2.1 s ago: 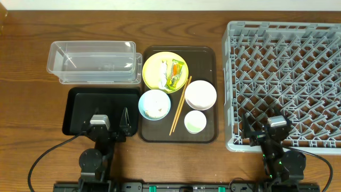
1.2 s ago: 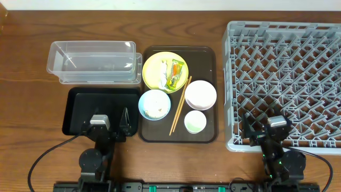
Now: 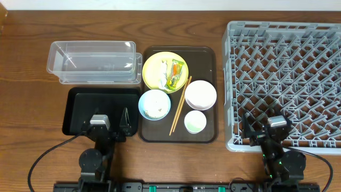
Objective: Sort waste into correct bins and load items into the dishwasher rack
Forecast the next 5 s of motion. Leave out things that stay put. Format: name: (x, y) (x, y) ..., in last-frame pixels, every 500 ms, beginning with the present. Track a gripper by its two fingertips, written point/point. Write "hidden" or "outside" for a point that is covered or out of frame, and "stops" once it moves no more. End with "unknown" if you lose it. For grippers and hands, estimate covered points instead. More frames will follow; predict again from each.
robot's left gripper: (98, 109)/(125, 109) (99, 111)/(125, 109) (103, 116)/(128, 114) (106, 114)/(132, 110) (118, 80)/(142, 78) (143, 56)/(164, 58) (151, 73)/(167, 75) (162, 78)/(164, 78) (155, 63)/(156, 63) (110, 51)/(113, 50) (114, 53)/(123, 48)
robot's right gripper: (243, 113)/(273, 108) (246, 112)/(275, 110) (250, 106)/(279, 107) (248, 100)/(277, 101) stops

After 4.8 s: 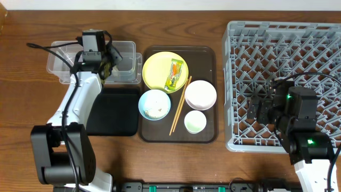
yellow-green snack wrapper: (174, 75) (174, 75) (174, 75) (156, 63) (134, 48) (120, 51) (116, 60) stops
robot's left gripper: (106, 58)/(114, 51) (143, 56)/(153, 56) (164, 73)/(174, 76) (170, 80)/(170, 80) (149, 56)/(150, 56) (103, 59)/(110, 52) (126, 69)/(136, 64) (160, 92)/(172, 93) (165, 103)/(175, 104) (169, 105)/(170, 106) (169, 105)/(170, 105)

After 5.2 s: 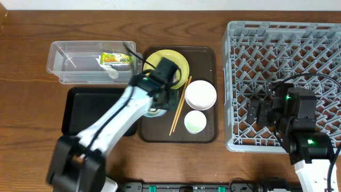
light blue bowl: (153, 102) (134, 98) (124, 100) (123, 95) (119, 95) (119, 95) (116, 91) (117, 93) (131, 98) (145, 103) (157, 106)
leftover rice: (154, 105) (132, 103) (117, 109) (118, 112) stops
robot's left gripper: (168, 102)/(168, 102) (140, 92)/(140, 92) (127, 92)/(127, 92) (117, 84)/(117, 83) (112, 83)/(112, 82) (113, 83)/(112, 82) (113, 83)/(112, 83) (113, 83)/(113, 83) (113, 83)/(113, 83) (146, 97)/(146, 97) (169, 108)/(170, 109)

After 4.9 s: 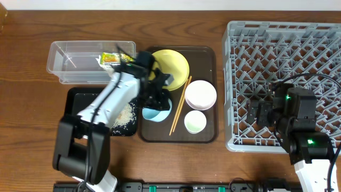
white cup: (195, 122) (195, 122) (195, 122) (192, 115) (188, 107) (194, 82) (204, 76) (209, 79) (209, 79) (209, 79) (212, 78)
robot's left gripper: (168, 108)/(169, 108) (165, 105)/(174, 107) (171, 101)/(184, 106) (184, 117)/(189, 120) (179, 112)/(180, 112) (179, 66)/(179, 66) (196, 80)/(196, 80) (199, 83)/(199, 82) (199, 83)/(199, 83) (199, 83)/(200, 82) (171, 85)/(178, 83)
robot's right gripper: (248, 102)/(276, 104) (248, 102)/(276, 104) (248, 102)/(276, 104) (248, 103)/(276, 104) (248, 96)/(277, 97) (219, 102)/(236, 92) (211, 95)/(219, 78) (213, 90)/(216, 74) (209, 91)/(212, 76) (209, 88)/(212, 76) (211, 84)/(218, 76)

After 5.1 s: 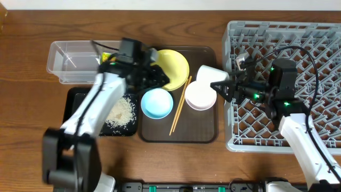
white cup: (213, 78) (249, 84) (272, 93) (272, 103) (271, 105) (272, 103) stops
pale pink bowl: (201, 95) (201, 95) (201, 95) (201, 95) (201, 95) (201, 95) (201, 95) (201, 92) (203, 84) (236, 58) (269, 31)
pair of wooden chopsticks: (180, 106) (180, 106) (180, 106) (180, 106) (180, 106) (180, 106) (180, 106) (178, 104) (174, 101) stops
robot's left gripper: (161, 82)/(168, 80) (126, 80)/(134, 77) (124, 81)/(134, 78) (124, 81)/(134, 78) (119, 86)/(132, 82) (111, 92)/(124, 88) stops
robot's right gripper: (212, 84)/(220, 77) (249, 86)/(264, 86) (276, 92)/(293, 94) (269, 100)/(285, 102) (259, 93)/(285, 97) (217, 71)/(234, 65) (199, 82)/(210, 77) (207, 86)/(208, 86) (219, 72)/(219, 72) (263, 30)/(263, 30) (278, 30)/(278, 30)

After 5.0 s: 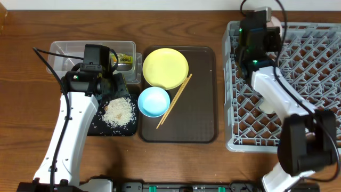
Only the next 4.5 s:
pale pink bowl: (269, 31) (264, 36) (258, 40) (248, 37) (255, 35) (257, 36) (257, 37) (254, 43) hidden (241, 51)
robot's left gripper: (111, 92)/(124, 88) (111, 92)/(124, 88) (111, 92)/(124, 88) (111, 92)/(124, 88) (111, 92)/(124, 88) (111, 93)/(124, 89) (111, 93)/(124, 89) (111, 93)/(124, 89) (111, 93)/(124, 89) (99, 101)/(112, 96)
robot's right gripper: (278, 30)/(278, 30) (272, 34)/(272, 34) (266, 48)/(266, 48) (254, 45)/(254, 45) (266, 40)/(266, 40) (269, 41)/(269, 41) (267, 42)/(267, 42) (263, 50)/(263, 50) (238, 58)/(253, 58) (188, 72)/(202, 69)

